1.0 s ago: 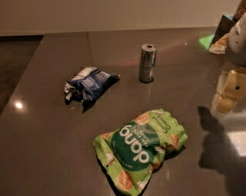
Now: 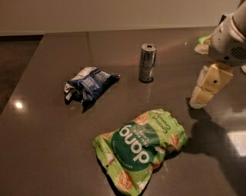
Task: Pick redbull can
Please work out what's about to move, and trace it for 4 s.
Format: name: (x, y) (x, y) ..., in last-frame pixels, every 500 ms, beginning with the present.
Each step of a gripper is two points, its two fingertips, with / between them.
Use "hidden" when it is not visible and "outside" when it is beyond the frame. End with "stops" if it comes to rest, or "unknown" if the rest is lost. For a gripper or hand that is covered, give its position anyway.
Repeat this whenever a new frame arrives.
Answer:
silver and blue Red Bull can: (148, 63) (148, 63) (148, 63) (148, 63) (148, 63) (148, 63) (147, 62) (146, 60) (146, 59)
robot gripper: (194, 105)/(196, 49) (175, 97)/(183, 49) (160, 90)/(172, 47) (155, 82)/(170, 43) (150, 76)/(167, 40) (146, 71)/(163, 38) (144, 66)/(158, 40) (143, 61)/(153, 43) (141, 56)/(148, 46)

